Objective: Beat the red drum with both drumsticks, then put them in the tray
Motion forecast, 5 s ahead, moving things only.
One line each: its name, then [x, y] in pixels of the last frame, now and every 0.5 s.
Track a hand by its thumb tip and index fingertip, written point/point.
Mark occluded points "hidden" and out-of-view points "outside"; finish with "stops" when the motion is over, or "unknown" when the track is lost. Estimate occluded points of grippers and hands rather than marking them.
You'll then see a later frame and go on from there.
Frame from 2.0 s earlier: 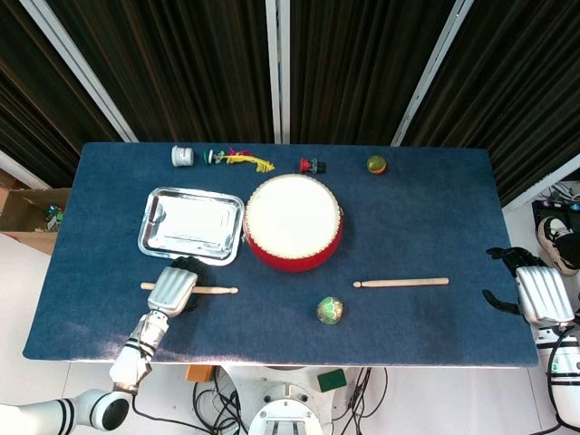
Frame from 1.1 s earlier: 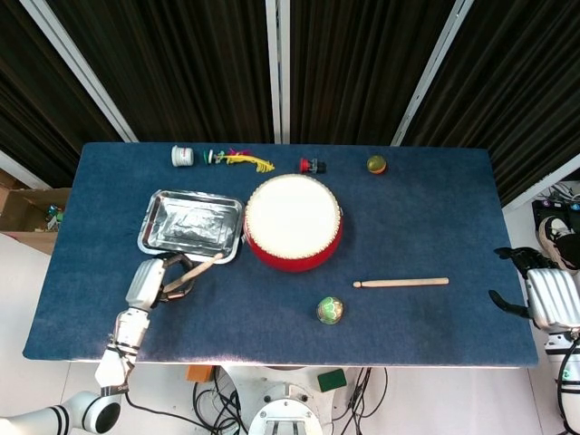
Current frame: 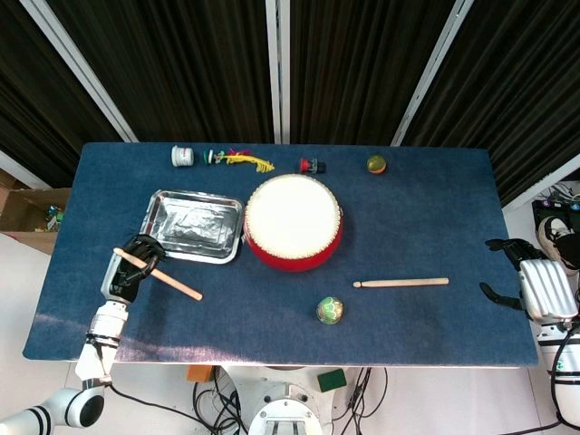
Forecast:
wooden drumstick: [158, 274] [175, 274] [183, 276] [190, 277] [195, 280] [193, 281] [185, 279] stops
wooden drumstick: [401, 283] [401, 283] [401, 283] [401, 283] [401, 283] [401, 283] [401, 282] [401, 281] [400, 272] [406, 251] [404, 246]
left robot hand: [156, 259]/[163, 256] [195, 275]/[193, 271] [214, 287]/[208, 282] [222, 296]/[212, 291] [217, 291]/[207, 289] [200, 287]/[196, 279] [188, 286]/[188, 274] stops
right robot hand: [480, 284]/[485, 243] [485, 282]/[490, 240] [485, 284]/[491, 243] [474, 292]/[477, 253] [445, 297]/[445, 265] [405, 293]/[401, 268] [384, 288]/[379, 267] [380, 287]/[375, 269] [382, 274]/[382, 259] [411, 247]/[405, 236] [408, 233]/[391, 228]

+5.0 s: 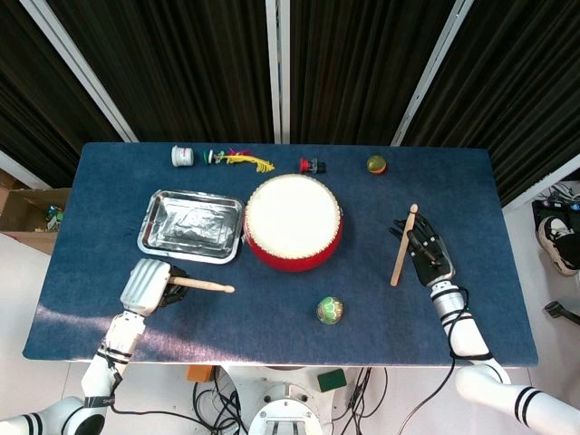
wooden drumstick: [181, 281] [180, 285] [185, 287] [186, 288] [189, 286] [193, 280] [212, 246] [237, 218] [236, 199] [236, 208] [234, 205]
wooden drumstick: [404, 246] [400, 252] [405, 264] [415, 264] [399, 273] [401, 263] [403, 229] [372, 197] [357, 196] [352, 183] [353, 188]
left robot hand: [187, 286]/[186, 275] [187, 290]/[186, 280] [189, 292]/[188, 282] [191, 292]/[190, 282] [193, 290]/[192, 280] [196, 284]/[196, 274] [213, 251]/[212, 240] [236, 223]/[235, 212] [235, 206]/[234, 194] [236, 215]/[236, 203] [234, 211]/[233, 199]
right robot hand: [408, 233]/[391, 228] [397, 253]/[381, 245] [391, 269]/[384, 267] [388, 278]/[387, 274] [380, 280]/[379, 272] [381, 270]/[382, 261] [388, 238]/[386, 227] [360, 210]/[355, 196] [343, 208]/[338, 195] [338, 197]/[333, 183] [339, 202]/[333, 188]

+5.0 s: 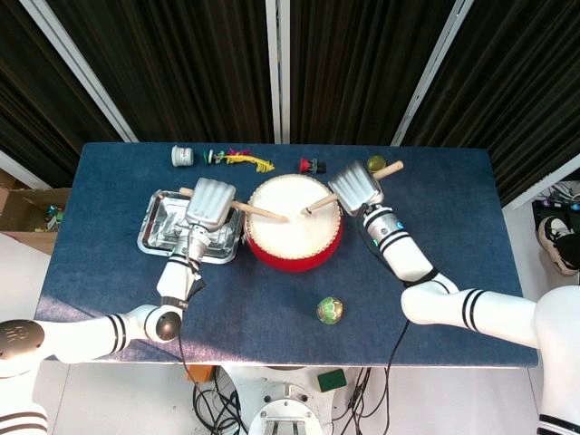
wooden drumstick: [234, 205] [232, 205] [226, 205] [204, 200] [162, 204] [169, 216] [178, 223] [179, 228] stops
wooden drumstick: [353, 188] [352, 185] [351, 186] [358, 192] [406, 193] [412, 203] [407, 206] [391, 201] [357, 188] [333, 182] [319, 185]
left robot hand: [234, 211]/[233, 199] [232, 211]/[232, 199] [227, 211]/[227, 199] [206, 206]/[203, 193] [166, 210]/[162, 198] [169, 224]/[168, 208] [173, 234]/[176, 204] [175, 234]/[175, 188] [210, 226]/[209, 185] [234, 218]/[231, 187] [235, 209]/[228, 183]
right robot hand: [339, 202]/[333, 188] [341, 198]/[336, 185] [340, 199]/[335, 185] [348, 203]/[344, 189] [397, 203]/[393, 188] [403, 213]/[400, 197] [399, 216]/[396, 199] [384, 211]/[381, 195] [350, 199]/[347, 183] [327, 192]/[324, 177] [313, 194]/[311, 179]

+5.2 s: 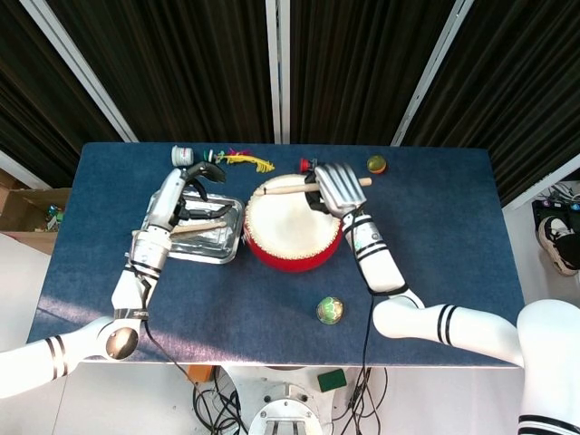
wooden drumstick: [314, 187] [302, 192] [294, 191] [285, 192] [283, 193] [286, 193] [289, 192] [290, 191] [285, 195] [267, 201] [219, 190]
left robot hand: [232, 206]/[224, 179] [234, 203]/[228, 174] [247, 202]/[243, 174] [253, 198]/[249, 177] [256, 198]/[251, 186] [256, 198]/[252, 189] [256, 198]/[252, 190] [256, 198]/[251, 190] [254, 193]/[247, 189] [238, 181]/[230, 183] [185, 164]/[178, 171]
right robot hand: [307, 196]/[306, 180] [295, 200]/[296, 185] [286, 199]/[288, 185] [278, 201]/[280, 186] [276, 202]/[278, 187] [279, 202]/[280, 186] [281, 201]/[283, 184] [279, 205]/[280, 176] [277, 212]/[277, 162] [294, 212]/[298, 148] [345, 205]/[355, 141]

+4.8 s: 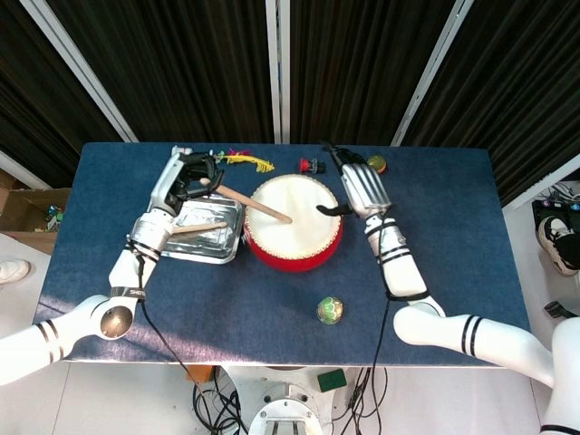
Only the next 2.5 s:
wooden drumstick: [246, 201] [188, 188] [168, 201] [183, 217] [185, 209] [185, 209]
left robot hand: [221, 173]/[214, 179] [152, 165]/[146, 173] [135, 180]/[129, 182] [149, 199]/[145, 182] [129, 214]/[108, 171] [81, 269]/[60, 217]
right robot hand: [317, 208]/[323, 143] [371, 207]/[384, 141] [391, 212]/[407, 144] [393, 214]/[411, 148] [412, 227]/[427, 162] [487, 268]/[512, 207]

